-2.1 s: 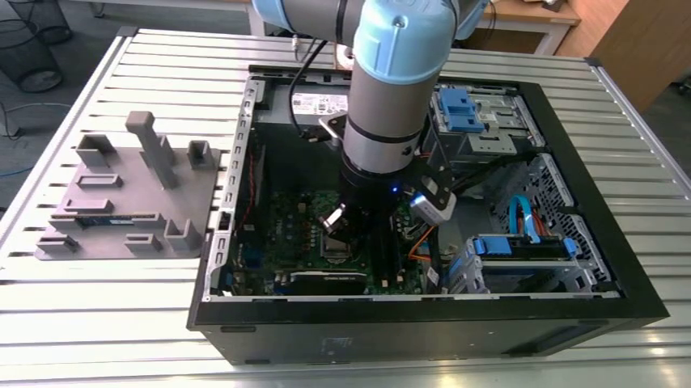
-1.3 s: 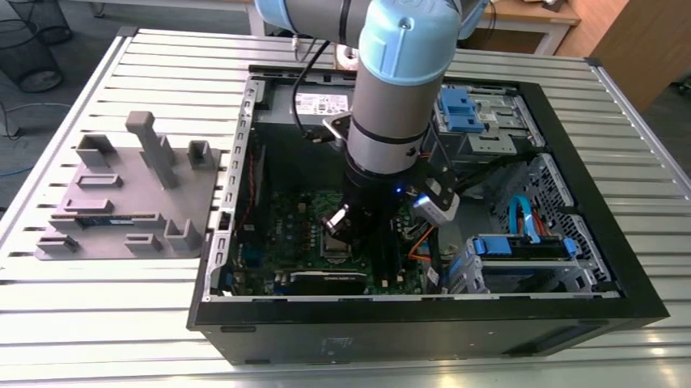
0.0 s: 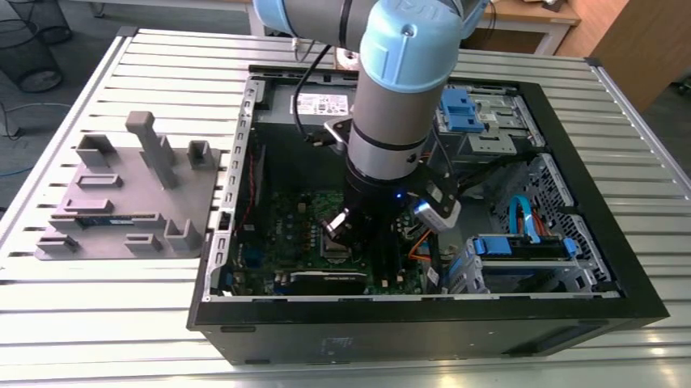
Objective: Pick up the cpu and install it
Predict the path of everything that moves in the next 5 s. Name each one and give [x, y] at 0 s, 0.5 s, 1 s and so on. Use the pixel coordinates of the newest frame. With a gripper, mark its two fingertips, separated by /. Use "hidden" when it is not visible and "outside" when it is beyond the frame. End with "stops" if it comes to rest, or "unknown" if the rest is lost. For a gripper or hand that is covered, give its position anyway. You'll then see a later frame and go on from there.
gripper: [365, 254]/[365, 254] [366, 256]/[365, 256] [365, 256]/[365, 256] [364, 256]/[364, 257] [365, 254]/[364, 254] [366, 251]/[365, 251] [365, 251]/[364, 251] [354, 249]/[354, 249] [349, 246]/[349, 246] [349, 241]/[348, 241] [349, 237]/[349, 237]

